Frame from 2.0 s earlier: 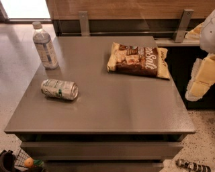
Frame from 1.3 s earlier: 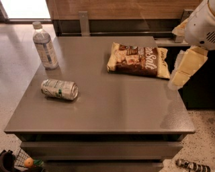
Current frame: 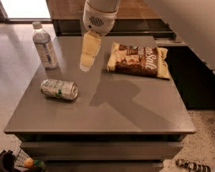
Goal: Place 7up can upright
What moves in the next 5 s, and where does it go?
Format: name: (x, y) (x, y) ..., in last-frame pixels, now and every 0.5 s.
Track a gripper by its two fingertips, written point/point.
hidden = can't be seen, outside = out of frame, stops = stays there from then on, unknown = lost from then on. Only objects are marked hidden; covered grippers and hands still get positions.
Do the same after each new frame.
robot gripper: (85, 70)/(100, 26) (81, 73)/(96, 30) (67, 82)/(83, 39) (56, 91)/(73, 49) (46, 99)/(66, 58) (46, 103)/(66, 63) (47, 107)/(68, 67) (50, 106)/(69, 71) (55, 101)/(67, 76) (58, 98)/(65, 80) (58, 97)/(65, 80)

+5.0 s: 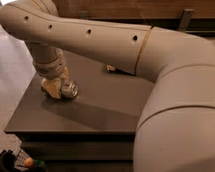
silver 7up can: (60, 88) (60, 82) (61, 75) (62, 71) (60, 67) (54, 65) (44, 69) (40, 76) (41, 81) (42, 82) (44, 82)
robot gripper: (58, 97)/(65, 80) (58, 92)/(65, 74) (59, 86)/(65, 69) (60, 82)/(65, 64) (57, 79)/(61, 61) (50, 77)/(54, 59) (40, 80)/(45, 62) (36, 86)/(41, 68) (36, 91)/(41, 73) (37, 92)/(42, 74) (38, 92)/(43, 74)

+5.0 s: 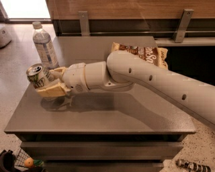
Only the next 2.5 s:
silver 7up can: (44, 82) (46, 83) (48, 84) (50, 84) stops
robot gripper: (38, 92)/(43, 74) (40, 93)/(45, 75) (42, 93)/(47, 76) (44, 92)/(49, 76) stops

